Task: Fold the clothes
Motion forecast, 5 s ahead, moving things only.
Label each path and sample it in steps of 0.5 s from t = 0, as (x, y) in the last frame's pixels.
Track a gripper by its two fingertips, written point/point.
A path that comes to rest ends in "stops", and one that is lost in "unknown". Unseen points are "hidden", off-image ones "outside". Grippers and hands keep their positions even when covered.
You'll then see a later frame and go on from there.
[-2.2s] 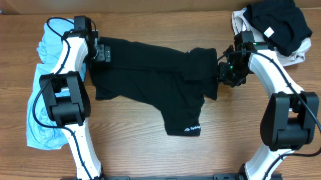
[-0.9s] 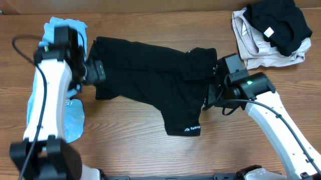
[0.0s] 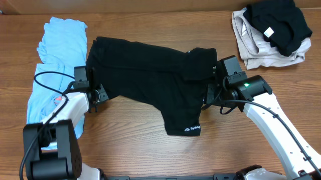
robot's left gripper: (93, 99)/(103, 95) (99, 97)/(99, 96) (96, 100)/(96, 100) (86, 93)/(86, 93) (85, 94)/(86, 94) (85, 96)/(85, 96) (83, 100)/(83, 100) (82, 103)/(82, 102) (82, 99)/(82, 99) (83, 83)/(83, 83) (91, 74)/(92, 74)
robot's right gripper: (205, 97)/(219, 99) (205, 97)/(219, 99) (201, 104)/(215, 105) (193, 125)/(207, 125) (192, 131)/(202, 132) (195, 134)/(196, 134) (215, 114)/(215, 114) (224, 105)/(224, 105) (225, 102)/(225, 102) (222, 83)/(222, 83) (216, 67)/(216, 67)

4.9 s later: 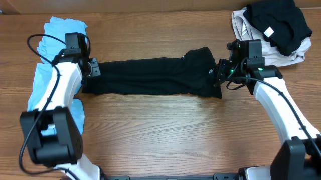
black T-shirt with white logo: (160, 77) (160, 77) (160, 77) (160, 77) (157, 77) (157, 77) (161, 77) (167, 77) stops
robot's left gripper: (90, 73)/(90, 73) (81, 83)/(103, 77) (87, 78)/(108, 76) (87, 77)/(108, 76) (96, 77)/(97, 77) (89, 60)/(89, 60) (123, 60)/(123, 60) (142, 66)/(155, 72) (138, 65)/(156, 71) (152, 76)/(152, 76) (159, 85)/(161, 85)
robot's right gripper: (216, 69)/(216, 69) (206, 66)/(222, 69) (207, 68)/(223, 71) stops

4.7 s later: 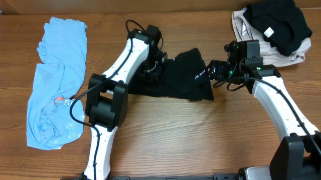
black T-shirt with white logo: (170, 78) (170, 78) (170, 78) (170, 78) (170, 78) (171, 78) (172, 78) (173, 78) (180, 74) (184, 72) (171, 71)
robot's left gripper: (156, 82)/(156, 82) (158, 85)/(161, 86) (145, 62)/(163, 68) (135, 40)/(158, 49) (110, 36)/(142, 46) (80, 52)/(111, 53) (65, 53)/(96, 50) (65, 52)/(96, 50) (63, 48)/(94, 45) (74, 50)/(103, 48) (89, 59)/(113, 57)
robot's right gripper: (207, 70)/(224, 72) (207, 70)/(224, 72) (207, 70)/(225, 73) (206, 74)/(226, 76) (206, 74)/(227, 76) (202, 71)/(222, 72) (195, 75)/(211, 77) (202, 78)/(203, 78) (231, 69)/(232, 70) (187, 68)/(188, 68) (161, 64)/(169, 62)

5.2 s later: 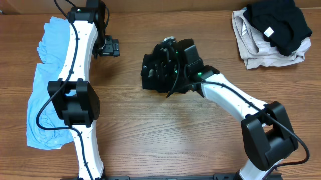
black T-shirt with white logo: (166, 70) (166, 70) (166, 70) (166, 70) (166, 70) (166, 70) (168, 67) (170, 65) (173, 63) (175, 62) (191, 60)
robot's left gripper: (90, 58)/(114, 56) (92, 58)/(116, 56) (116, 53)/(136, 56) (118, 53)/(138, 55) (118, 53)/(138, 55) (118, 53)/(138, 55) (116, 53)/(137, 56) (88, 52)/(110, 47) (73, 57)/(95, 49) stops
robot's right gripper: (150, 66)/(157, 63) (155, 71)/(165, 68) (185, 64)/(198, 66) (181, 78)/(194, 78) (183, 100)/(196, 100) (184, 90)/(196, 90) (198, 72)/(212, 74) (170, 58)/(186, 51) (152, 83)/(167, 70) (154, 84)/(168, 70) (178, 73)/(194, 62)

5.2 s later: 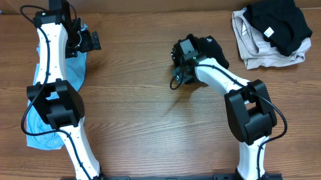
black T-shirt with white logo: (200, 58) (200, 58) (200, 58) (200, 58) (201, 58) (206, 55) (231, 34) (278, 17) (292, 13) (290, 15) (282, 21)
robot's left gripper: (78, 55)/(100, 48) (82, 54)/(104, 48) (84, 54)/(106, 48) (85, 53)/(107, 47) (86, 53)/(108, 47) (86, 52)/(108, 46) (86, 52)/(108, 46) (87, 52)/(109, 46) (85, 51)/(107, 45) (85, 47)/(107, 42) (86, 47)/(108, 42)
robot's right gripper: (181, 76)/(200, 64) (166, 60)/(187, 50) (171, 72)/(191, 62) (176, 70)/(192, 63) (188, 66)/(190, 65) (195, 58)/(197, 57) (238, 18)/(241, 17) outside outside outside (248, 22)/(267, 5)

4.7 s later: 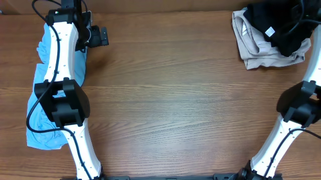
black T-shirt with white logo: (287, 17) (279, 24) stops
robot's right gripper: (291, 6)/(298, 1) (243, 14)/outside outside (241, 3)/outside outside outside (231, 74)/(263, 62) (220, 105)/(247, 95) (224, 104)/(251, 100) stops

